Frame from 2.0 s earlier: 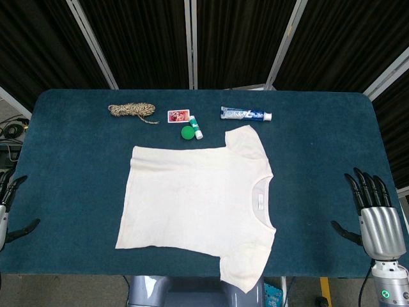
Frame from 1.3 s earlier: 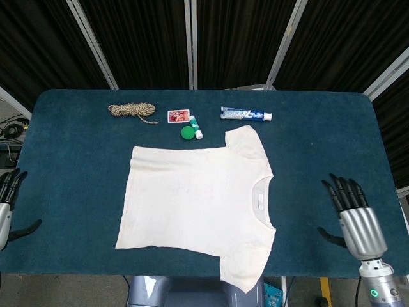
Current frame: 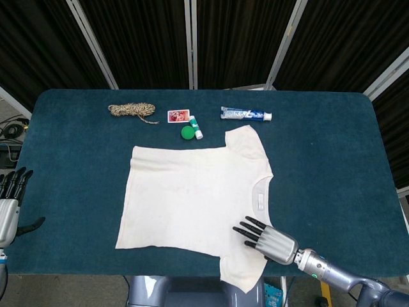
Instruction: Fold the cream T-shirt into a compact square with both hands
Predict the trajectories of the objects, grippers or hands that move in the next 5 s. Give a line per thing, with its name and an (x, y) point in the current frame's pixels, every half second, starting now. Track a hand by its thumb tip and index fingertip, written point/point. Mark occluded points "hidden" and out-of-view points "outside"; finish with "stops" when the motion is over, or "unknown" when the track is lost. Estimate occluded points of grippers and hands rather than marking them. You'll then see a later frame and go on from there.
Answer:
left robot hand: (44, 218)/(33, 171) (44, 218)/(33, 171) (44, 218)/(33, 171) (45, 218)/(34, 171) (45, 219)/(34, 171) (46, 219)/(34, 172) (61, 226)/(57, 186) (87, 239)/(96, 212) (105, 249)/(113, 236) (117, 249)/(124, 239) (120, 249)/(126, 239)
right robot hand: (263, 256)/(245, 242) (263, 252)/(246, 240) (268, 250)/(254, 240) (267, 251)/(252, 241) (263, 252)/(246, 241) stops

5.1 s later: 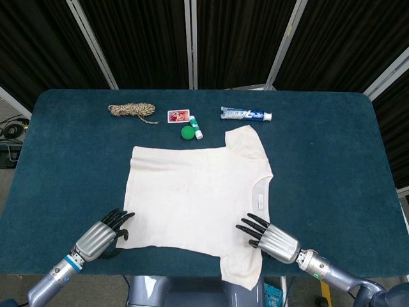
cream T-shirt: (201, 203) (201, 203) (201, 203) (201, 203) (200, 205) (198, 215) (196, 225) (195, 226) (194, 211) (193, 202) (194, 196)
left robot hand: (121, 249)/(126, 239) (124, 244)/(129, 239) (124, 242)/(128, 238) (123, 244)/(127, 240) (118, 252)/(122, 249) (113, 266)/(118, 262) (110, 279)/(115, 275) (109, 272)/(115, 269) (114, 234)/(118, 230) (120, 205)/(123, 200) (121, 189)/(124, 184)
right robot hand: (259, 250)/(249, 242) (259, 249)/(250, 242) (259, 249)/(250, 241) (260, 250)/(252, 244) (262, 257)/(256, 254) (261, 272)/(254, 269) (260, 286)/(253, 283) (261, 280)/(253, 277) (257, 239)/(251, 234) (254, 206)/(248, 202) (255, 185)/(251, 181)

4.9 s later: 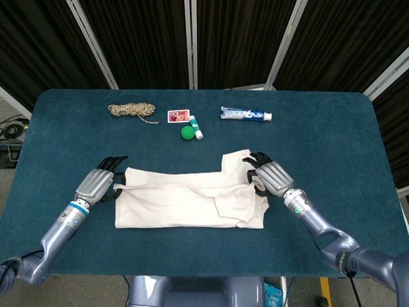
left robot hand: (121, 190)/(123, 185) (121, 186)/(124, 182) (121, 184)/(123, 179) (123, 181)/(125, 177) (123, 179)/(126, 173) (123, 177)/(127, 162) (122, 176)/(125, 144) (118, 173)/(120, 140) (109, 175)/(108, 139) (83, 186)/(76, 142) (57, 194)/(45, 148)
right robot hand: (255, 187)/(250, 183) (257, 180)/(252, 175) (257, 178)/(252, 174) (256, 175)/(251, 171) (257, 174)/(251, 169) (257, 174)/(252, 170) (258, 176)/(251, 167) (261, 181)/(250, 154) (270, 183)/(258, 147) (286, 173)/(274, 136) (264, 158)/(257, 130)

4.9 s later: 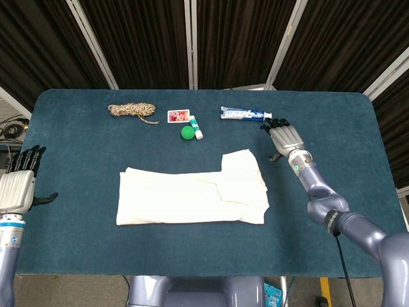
left robot hand: (58, 194)/(45, 148) (57, 193)/(45, 148) (59, 193)/(48, 148) (59, 193)/(49, 148) (60, 194)/(50, 148) (63, 195)/(53, 149) (65, 196)/(55, 150) (66, 197)/(56, 151) stops
right robot hand: (268, 158)/(260, 127) (249, 157)/(245, 141) (244, 158)/(242, 147) (243, 160)/(241, 149) (245, 159)/(243, 149) (243, 161)/(240, 152) (245, 172)/(240, 164) (249, 184)/(243, 176) (249, 189)/(242, 180) (244, 193)/(229, 176) (239, 201)/(220, 182)

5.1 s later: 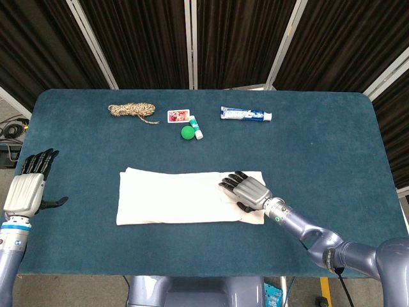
left robot hand: (68, 198)/(59, 151) (68, 198)/(58, 151) (68, 199)/(59, 152) (69, 201)/(62, 154) (78, 200)/(83, 158) (95, 203)/(107, 178) (106, 203)/(120, 185) (118, 202)/(134, 186) (120, 201)/(135, 187) (122, 199)/(138, 186) (125, 197)/(139, 188)
right robot hand: (238, 203)/(219, 184) (239, 208)/(220, 189) (243, 208)/(224, 187) (256, 205)/(239, 181) (291, 204)/(285, 165) (308, 203)/(313, 159) (311, 201)/(318, 156) (313, 200)/(321, 154) stops

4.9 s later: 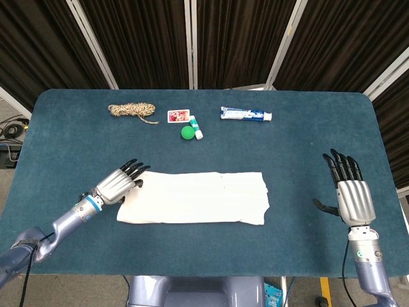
cream T-shirt: (193, 197) (193, 197) (193, 197) (186, 196) (156, 195) (133, 194) (141, 193) (154, 195) (161, 195) (164, 194) (166, 194)
left robot hand: (125, 198)/(140, 187) (127, 196)/(134, 191) (127, 196)/(134, 191) (111, 194)/(118, 189) (79, 193)/(85, 186) (56, 187)/(63, 179) (84, 178)/(91, 170) (127, 182)/(134, 175) (154, 184)/(161, 178) (173, 190)/(180, 185) (180, 193)/(187, 187)
right robot hand: (313, 200)/(323, 154) (314, 200)/(323, 154) (313, 200)/(323, 154) (312, 200)/(321, 155) (303, 200)/(310, 155) (303, 202)/(309, 157) (309, 203)/(316, 158) (315, 201)/(326, 156) (319, 200)/(331, 154) (320, 200)/(332, 153) (321, 200)/(335, 153)

